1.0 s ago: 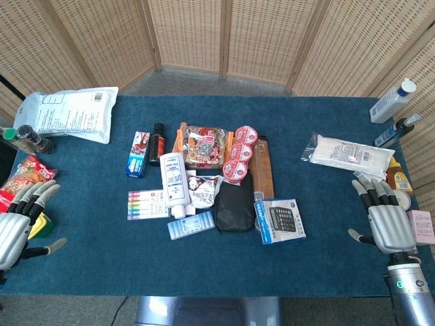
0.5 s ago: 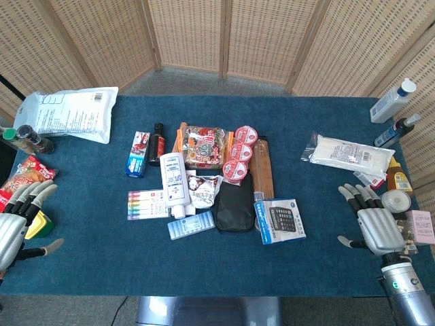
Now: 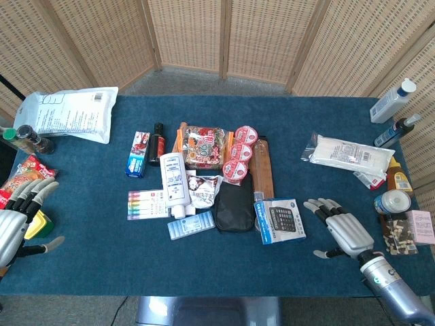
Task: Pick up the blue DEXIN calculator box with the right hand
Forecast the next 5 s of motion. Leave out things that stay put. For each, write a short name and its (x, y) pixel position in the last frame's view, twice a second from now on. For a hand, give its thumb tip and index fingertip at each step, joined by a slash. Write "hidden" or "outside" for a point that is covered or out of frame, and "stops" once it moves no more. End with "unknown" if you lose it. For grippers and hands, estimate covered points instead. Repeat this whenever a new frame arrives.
blue DEXIN calculator box: (280, 221) (280, 221) (280, 221) (280, 221) (280, 221) (280, 221) (278, 220) (274, 216) (274, 211) (276, 207) (290, 204)
left robot hand: (64, 238)/(58, 183) (61, 239)/(54, 184) (62, 239)/(54, 184) (63, 240)/(56, 185) (61, 240)/(54, 185) (59, 240)/(51, 185) (56, 240)/(46, 186) (53, 241)/(42, 186) stops
right robot hand: (314, 252)/(304, 203) (296, 245)/(287, 197) (290, 242)/(283, 195) (290, 244)/(283, 196) (286, 244)/(279, 198) (282, 245)/(274, 199) (278, 245)/(268, 199) (274, 240)/(264, 195) (274, 233)/(266, 195) (275, 227)/(273, 204) (282, 219)/(285, 199)

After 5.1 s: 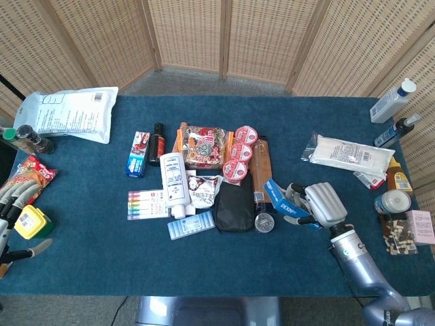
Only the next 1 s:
blue DEXIN calculator box: (294, 204) (297, 198) (293, 174)
right robot hand: (284, 217)/(287, 198) (287, 213)/(290, 192) (286, 194)/(289, 172)

